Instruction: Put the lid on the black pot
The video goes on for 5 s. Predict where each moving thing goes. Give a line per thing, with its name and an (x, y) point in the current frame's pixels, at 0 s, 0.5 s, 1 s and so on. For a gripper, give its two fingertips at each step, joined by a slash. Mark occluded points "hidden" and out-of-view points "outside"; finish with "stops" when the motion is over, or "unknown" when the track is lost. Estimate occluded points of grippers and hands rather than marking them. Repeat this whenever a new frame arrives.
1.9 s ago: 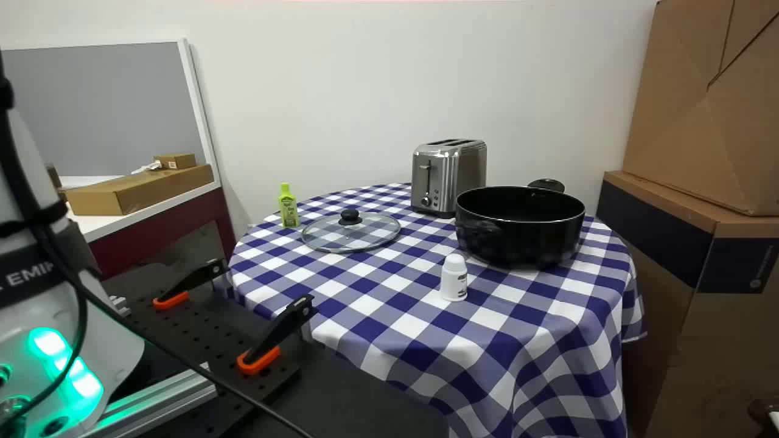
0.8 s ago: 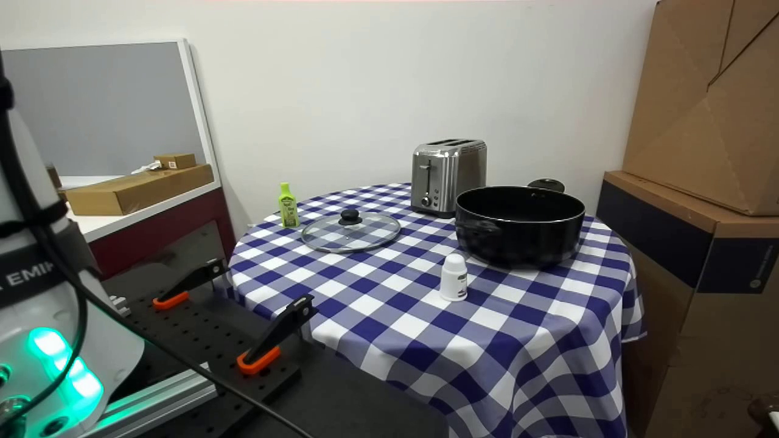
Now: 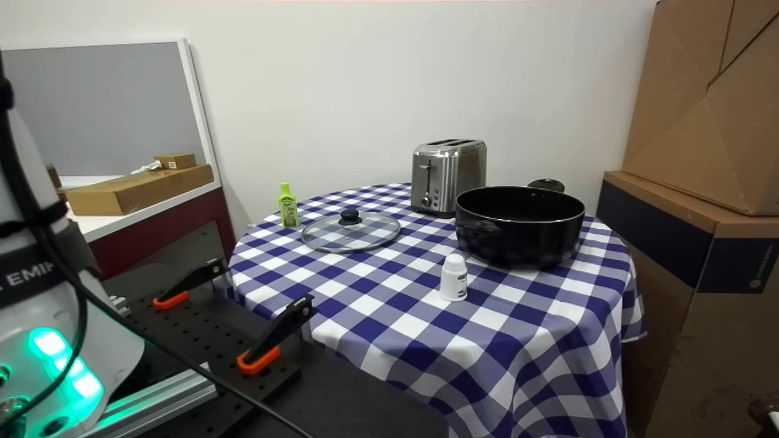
gripper: outside outside/(385, 2) (397, 40)/(348, 66) (370, 86)/(328, 100) (371, 124)/(332, 130) (372, 126)/(333, 133) (365, 150)/(329, 152) (366, 180)/(332, 180) (369, 192)/(337, 192) (370, 201)/(339, 201) (370, 208)/(339, 209)

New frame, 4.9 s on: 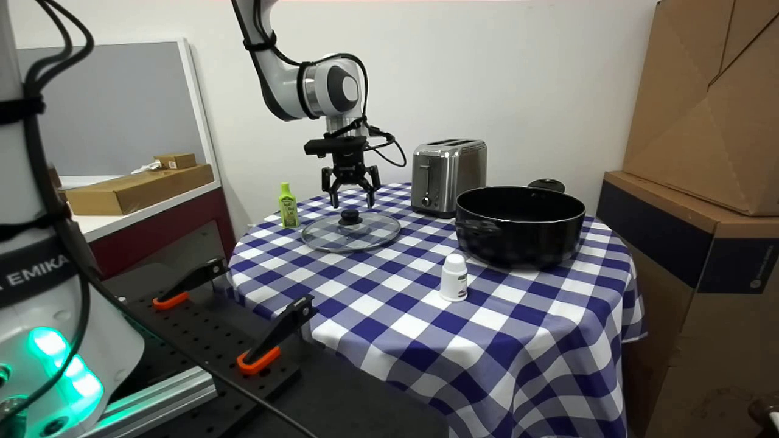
glass lid with black knob: (351, 231) (350, 231) (350, 231) (349, 232) (348, 232) (348, 232) (349, 232) (349, 232) (349, 227) (356, 204) (381, 180)
gripper: (370, 208)/(339, 208) (369, 212)/(338, 213) (365, 220)/(340, 220) (360, 216)/(347, 217) (360, 213)/(346, 214) (364, 210)/(332, 211) (359, 217)/(333, 218) (358, 218)/(341, 219) (358, 215)/(341, 215) (362, 190)/(345, 192) (383, 168)/(366, 170)

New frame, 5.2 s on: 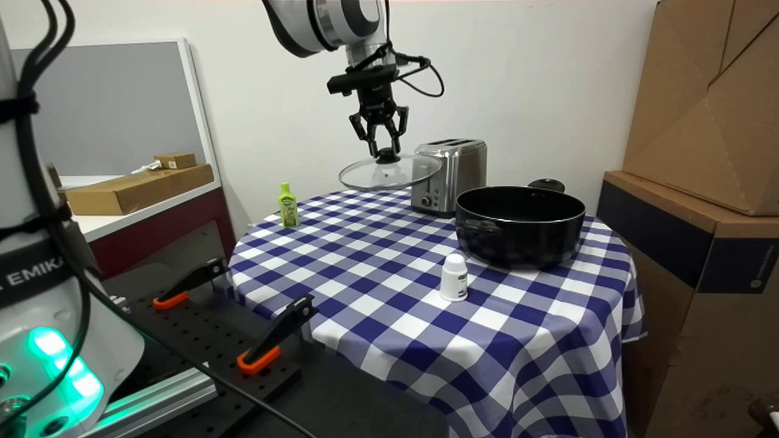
glass lid with black knob: (391, 170) (440, 158) (489, 146) (499, 162) (508, 179) (516, 191) (519, 194) (509, 198) (508, 200) (512, 201) (521, 201)
gripper: (397, 155)/(379, 157) (433, 129)/(414, 133) (496, 127)/(473, 131) (536, 153)/(512, 156) (527, 174)/(505, 174) (525, 175)/(503, 176) (529, 178)/(507, 178) (519, 182)/(496, 181) (518, 183)/(495, 183) (522, 184)/(498, 183) (531, 184)/(507, 183)

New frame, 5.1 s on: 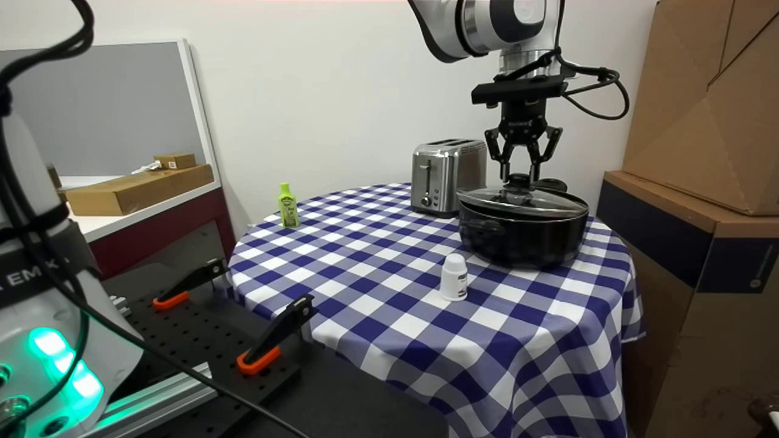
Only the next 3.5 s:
glass lid with black knob: (522, 201) (527, 199) (532, 198) (532, 197) (517, 194) (500, 193) stops
black pot: (523, 225) (527, 224) (530, 222) (529, 220) (516, 217) (500, 215) stops
gripper: (532, 183)/(509, 182) (537, 182)/(514, 182) (541, 179)/(518, 181) (541, 179)/(518, 181) (526, 178)/(504, 178) (505, 178)/(481, 176) (507, 161)/(468, 157) (447, 129)/(410, 129)

